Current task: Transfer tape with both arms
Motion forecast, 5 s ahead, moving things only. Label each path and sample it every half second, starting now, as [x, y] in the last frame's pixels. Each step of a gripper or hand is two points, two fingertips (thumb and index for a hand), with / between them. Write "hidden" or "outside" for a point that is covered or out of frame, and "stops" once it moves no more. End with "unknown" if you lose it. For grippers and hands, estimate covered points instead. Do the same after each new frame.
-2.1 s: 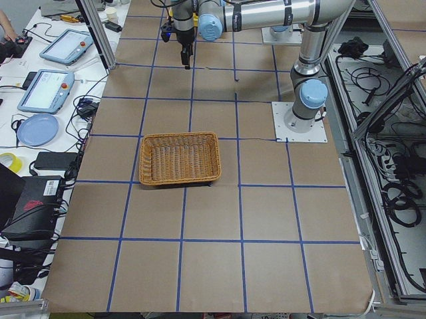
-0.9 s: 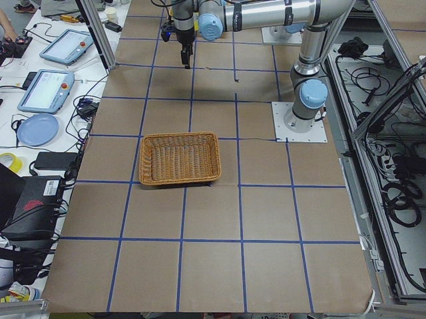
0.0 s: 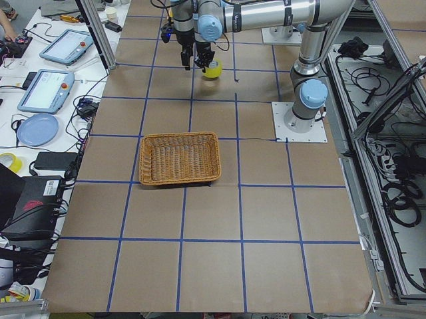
yellow tape roll: [212, 68] [215, 74] [216, 78] [216, 78] [216, 78] [216, 79] [216, 79] [210, 81] [201, 89] [192, 114] [188, 133]
left gripper: [188, 70]/[187, 65] [188, 70]/[187, 66] [191, 71]/[190, 67] [201, 75]/[201, 70] [211, 78]/[211, 73] [213, 82]/[213, 77] [216, 86]/[215, 81] [210, 89]/[209, 84] [200, 98]/[200, 93] [189, 123]/[189, 119] [184, 142]/[184, 136]
right gripper: [204, 71]/[207, 67] [200, 67]/[202, 63] [197, 64]/[199, 60] outside outside outside outside outside outside outside outside

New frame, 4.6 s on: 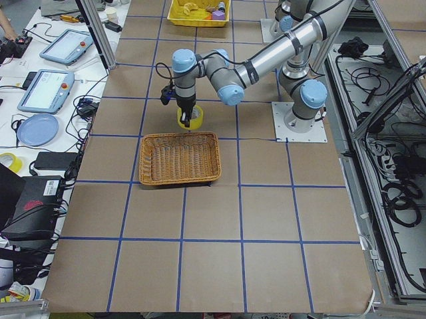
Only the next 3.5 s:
yellow tape roll: [190, 118] [187, 135] [185, 153] [184, 158] stops
left gripper: [187, 127]/[187, 122] [183, 144]/[184, 139] [179, 162]/[181, 155] [172, 147]/[173, 141] [164, 119]/[164, 114] [174, 98]/[173, 93] [184, 77]/[183, 72] [192, 58]/[191, 54]
human hand: [17, 37]/[15, 41] [18, 35]/[15, 38] [18, 32]/[15, 35] [18, 32]/[15, 36] [18, 34]/[15, 37] [18, 32]/[15, 36] [18, 30]/[16, 34] [18, 29]/[16, 33]

